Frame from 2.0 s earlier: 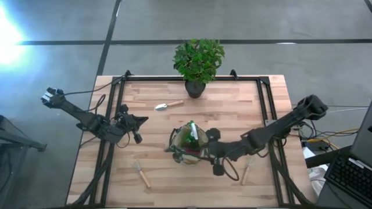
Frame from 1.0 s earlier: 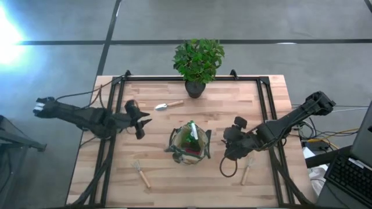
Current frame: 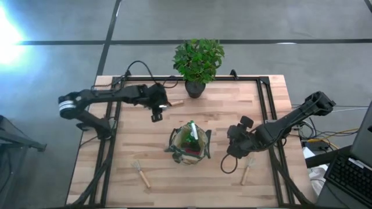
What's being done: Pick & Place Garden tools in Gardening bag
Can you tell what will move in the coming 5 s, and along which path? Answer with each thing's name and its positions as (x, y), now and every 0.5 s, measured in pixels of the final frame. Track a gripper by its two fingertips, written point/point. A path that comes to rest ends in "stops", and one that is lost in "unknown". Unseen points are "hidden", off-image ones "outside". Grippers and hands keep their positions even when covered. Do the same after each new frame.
trowel with wooden handle: (169, 105) (169, 105) (169, 105) (169, 105) (169, 105) (169, 106) (166, 102) (167, 101) (170, 107) (173, 115) (178, 125)
robot's left gripper: (162, 105)/(163, 110) (168, 101)/(169, 106) (168, 103)/(169, 108) (170, 104)/(171, 109) (170, 105)/(170, 109) (170, 106)/(170, 108) (168, 101)/(169, 103) (167, 100)/(168, 102) (172, 105)/(171, 107) (172, 117)/(171, 119) (170, 128)/(169, 131)
robot's right gripper: (228, 137)/(231, 130) (229, 136)/(232, 130) (229, 132)/(232, 126) (229, 132)/(232, 125) (229, 132)/(232, 125) (228, 131)/(231, 125) (228, 131)/(231, 125) (228, 131)/(231, 125) (227, 131)/(230, 125) stops

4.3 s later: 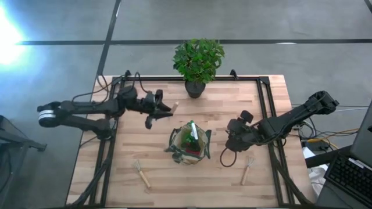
trowel with wooden handle: (171, 111) (176, 121) (180, 131) (184, 138) (189, 128) (191, 128) (190, 129) (191, 129) (206, 135) (212, 150) (212, 153)
robot's left gripper: (174, 111)/(173, 114) (171, 123)/(170, 126) (177, 132)/(176, 135) (187, 140)/(185, 142) (191, 130)/(190, 133) (192, 128)/(191, 131) (192, 128)/(191, 131) (192, 128)/(191, 133) (187, 122)/(184, 134) (172, 105)/(175, 117) (168, 102)/(171, 113)
robot's right gripper: (226, 130)/(229, 124) (225, 130)/(229, 123) (224, 129)/(228, 123) (223, 130)/(226, 124) (205, 138)/(206, 131) (196, 133)/(197, 124) (186, 128)/(188, 121) (186, 127)/(187, 124) (203, 128)/(204, 125) (211, 152)/(212, 150) (206, 156)/(207, 154)

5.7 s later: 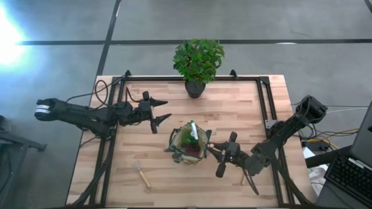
trowel with wooden handle: (210, 149) (208, 148) (206, 143) (206, 141) (206, 139) (206, 137) (206, 135) (203, 139) (200, 145) (198, 149) (200, 153)
green spray bottle: (191, 136) (191, 136) (188, 132) (187, 131) (186, 131) (185, 130) (184, 129) (185, 130) (187, 132) (189, 134) (191, 137)
robot's right gripper: (207, 146)/(208, 144) (204, 147)/(204, 145) (201, 140)/(202, 138) (202, 138)/(203, 136) (204, 137)/(205, 135) (204, 132)/(205, 131) (204, 129)/(206, 127) (199, 133)/(200, 131) (195, 142)/(196, 140) (195, 146)/(196, 144) (196, 151)/(197, 149)

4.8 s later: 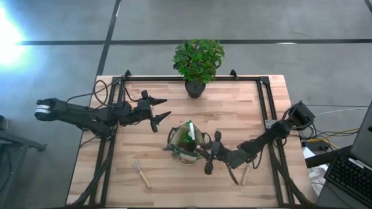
trowel with wooden handle: (198, 150) (202, 156) (207, 148) (208, 145) (208, 144) (206, 147) (207, 149) (211, 150) (213, 151) stops
beige and green gardening bag: (186, 144) (190, 147) (191, 145) (190, 143) (191, 143) (192, 144) stops
robot's right gripper: (195, 148)/(195, 146) (198, 155)/(199, 152) (202, 148)/(203, 146) (203, 141)/(205, 140) (206, 141)/(207, 139) (203, 145)/(204, 144) (201, 148)/(204, 142) (201, 147)/(207, 138) (217, 141)/(221, 133) (232, 160)/(232, 154) (236, 175)/(238, 172)

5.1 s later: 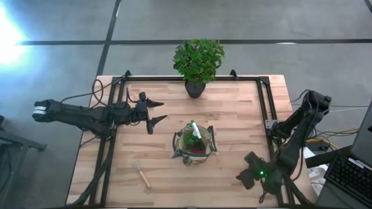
hand rake with wooden handle: hidden (247, 171) (247, 171) (246, 171) (244, 165) (240, 156) (236, 143) (230, 137) (222, 131) (208, 130) (197, 135)
robot's right gripper: (236, 177)/(240, 174) (242, 170)/(247, 169) (244, 169)/(250, 168) (245, 166)/(250, 165) (246, 165)/(248, 165) (237, 155)/(238, 154) (233, 143)/(234, 142) (229, 132)/(230, 131) (220, 133)/(221, 131) (206, 131)/(206, 130) (190, 137)/(191, 135)

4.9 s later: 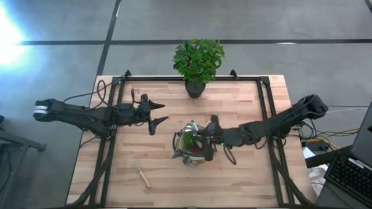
hand rake with wooden handle: (197, 134) (195, 138) (196, 142) (198, 146) stops
robot's left gripper: (165, 106)/(168, 117) (165, 106)/(168, 117) (165, 106)/(168, 117) (165, 106)/(169, 116) (165, 105)/(169, 116) (165, 105)/(169, 117) (165, 108)/(167, 120) (155, 127)/(155, 137) (150, 147)/(147, 156) (143, 162)/(139, 171) (141, 166)/(136, 173)
robot's right gripper: (192, 136)/(193, 134) (190, 137)/(190, 136) (193, 143)/(194, 142) (194, 146)/(195, 144) (193, 146)/(196, 141) (193, 146)/(196, 140) (200, 148)/(200, 148) (213, 138)/(213, 138) (226, 127)/(226, 127) (230, 124)/(230, 124) (229, 124)/(229, 124)

